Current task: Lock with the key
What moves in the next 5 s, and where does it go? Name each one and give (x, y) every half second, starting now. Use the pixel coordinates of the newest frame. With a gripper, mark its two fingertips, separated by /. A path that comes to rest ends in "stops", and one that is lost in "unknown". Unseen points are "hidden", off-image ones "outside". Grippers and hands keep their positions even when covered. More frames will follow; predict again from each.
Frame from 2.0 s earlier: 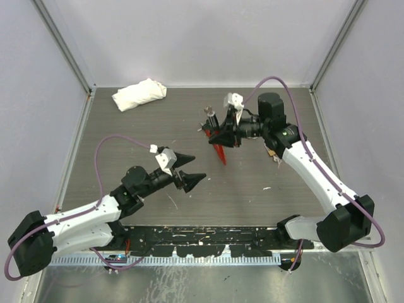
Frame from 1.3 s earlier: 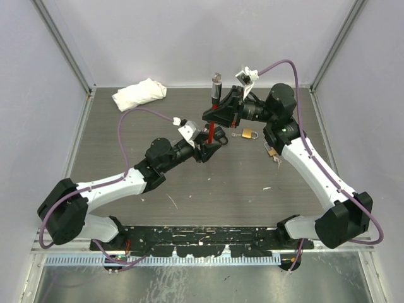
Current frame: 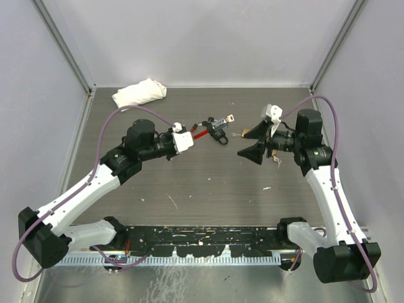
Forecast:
red cable lock: (200, 131) (188, 143) (183, 148) (180, 153) (180, 155) (180, 156) stops
small silver key on ring: (230, 118) (222, 137) (220, 144) (219, 150) (219, 152) (220, 154) (221, 155) stops
robot's left gripper: (190, 140)/(192, 143) (175, 146)/(176, 149) (175, 152)/(175, 156) (174, 158)/(175, 161) (175, 160)/(176, 164) (176, 162)/(177, 165) (177, 164)/(178, 167) stops
robot's right gripper: (238, 152)/(243, 135) (240, 165)/(242, 147) (240, 170)/(241, 149) (241, 171)/(241, 150) (241, 173)/(241, 151) (238, 175)/(236, 149) (237, 172)/(235, 146) (237, 170)/(235, 144) (230, 168)/(227, 145) (228, 167)/(224, 146) (226, 159)/(227, 144)

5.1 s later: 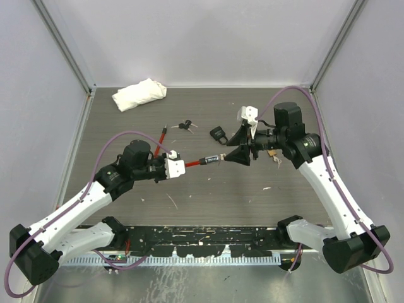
robot's right gripper: (225, 157)/(226, 144) (227, 163)/(228, 148) (227, 161)/(225, 149) (226, 162)/(223, 150) (223, 163)/(221, 155) (222, 160)/(221, 154) (219, 156)/(220, 152) (222, 154)/(225, 141) (229, 168)/(226, 141) (228, 166)/(225, 146) (224, 163)/(222, 151)

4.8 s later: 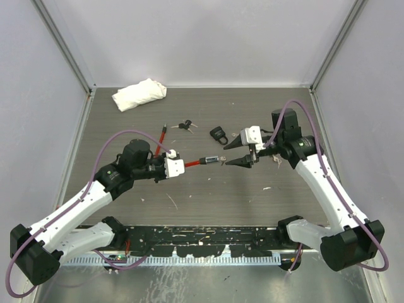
red cable lock: (181, 158) (181, 157) (181, 157) (181, 157) (181, 157) (184, 152) (187, 143) (184, 146) (181, 154) (178, 159) (179, 160)
small silver key on ring: (223, 159) (222, 158) (222, 158) (223, 158) (223, 158) (224, 150) (223, 136) (219, 136) (214, 143) (209, 146) (208, 145)
robot's left gripper: (180, 167)/(180, 170) (180, 167)/(180, 170) (180, 167)/(180, 170) (180, 167)/(180, 170) (180, 167)/(180, 170) (181, 160)/(181, 164) (177, 143)/(178, 147) (173, 153)/(174, 157) (175, 164)/(176, 168) (174, 169)/(175, 173) (175, 173)/(176, 177)
robot's right gripper: (225, 163)/(223, 149) (222, 158)/(222, 155) (222, 157)/(222, 155) (224, 163)/(224, 147) (237, 164)/(238, 140) (240, 172)/(241, 150) (240, 168)/(243, 148) (235, 164)/(240, 149) (221, 168)/(226, 157) (200, 158)/(208, 150) (175, 161)/(186, 162)

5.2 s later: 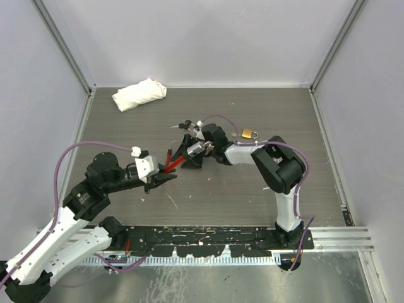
red cable lock: (179, 160) (178, 156) (176, 153) (182, 155) (192, 156) (195, 155) (197, 154) (199, 155) (201, 160) (200, 160) (198, 159)
small silver key on ring: (208, 145) (204, 138) (200, 133) (199, 128) (198, 121) (195, 117) (197, 116) (204, 119) (210, 127) (210, 124) (210, 122)
robot's left gripper: (176, 171)/(177, 175) (177, 169)/(178, 172) (176, 168)/(178, 172) (178, 170)/(179, 173) (181, 164)/(183, 166) (181, 160)/(183, 162) (181, 160)/(184, 162) (179, 157)/(182, 159) (189, 167)/(191, 169) (194, 170)/(196, 173) (188, 163)/(190, 165)
robot's right gripper: (171, 161)/(181, 166) (160, 162)/(172, 171) (161, 163)/(163, 164) (184, 146)/(185, 147) (207, 140)/(209, 139) (215, 142)/(218, 141) (217, 143)/(219, 142) (214, 146)/(216, 144) (214, 150)/(215, 148) (214, 153)/(215, 150) (212, 155)/(213, 152)

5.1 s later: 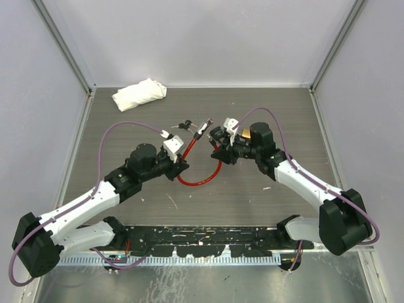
red cable lock: (198, 158) (195, 156) (192, 155) (190, 157) (190, 157) (192, 156) (193, 155) (195, 155) (197, 158) (201, 169) (201, 173)
small silver key on ring: (210, 122) (211, 122) (213, 125) (215, 126) (215, 127) (215, 127) (215, 130) (215, 133) (213, 138) (201, 150) (191, 152)
robot's left gripper: (186, 162)/(188, 164) (178, 155)/(180, 158) (171, 150)/(174, 152) (170, 147)/(172, 149) (170, 146)/(172, 148) (169, 143)/(171, 146) (167, 139)/(168, 142) (165, 140)/(166, 143) (178, 163)/(180, 165) (192, 170)/(194, 173) (196, 173)/(197, 175)
robot's right gripper: (211, 155)/(213, 153) (206, 158)/(208, 156) (204, 158)/(205, 156) (201, 161)/(202, 160) (200, 163)/(201, 162) (200, 163)/(201, 162) (200, 162)/(201, 161) (202, 160)/(203, 158) (211, 155)/(212, 152) (217, 157)/(218, 154) (218, 156)/(219, 153)

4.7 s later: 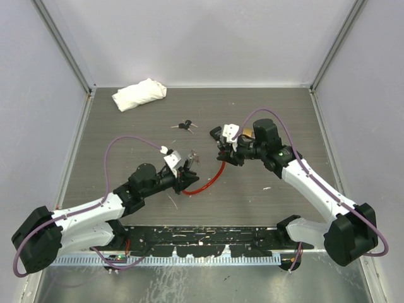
red cable lock: (203, 175) (198, 169) (192, 162) (186, 159) (179, 156) (195, 140) (203, 134) (210, 134) (216, 134) (223, 134) (223, 135)
small silver key on ring: (194, 155) (187, 150) (179, 146) (175, 135) (171, 123) (189, 106) (198, 102) (206, 99) (214, 97) (222, 95) (222, 96)
robot's left gripper: (196, 174)/(198, 176) (192, 166)/(194, 169) (180, 150)/(182, 152) (163, 142)/(166, 145) (180, 137)/(183, 140) (205, 125)/(208, 127) (216, 118)/(218, 120) (204, 123)/(218, 137) (192, 145)/(204, 170) (201, 144)/(207, 166) (209, 135)/(210, 157)
robot's right gripper: (217, 158)/(218, 154) (215, 159)/(216, 157) (219, 160)/(222, 149) (231, 144)/(239, 126) (214, 166)/(210, 142) (198, 171)/(194, 148) (193, 160)/(193, 151) (203, 155)/(203, 152) (210, 164)/(210, 160) (212, 167)/(211, 164) (213, 169)/(211, 165)

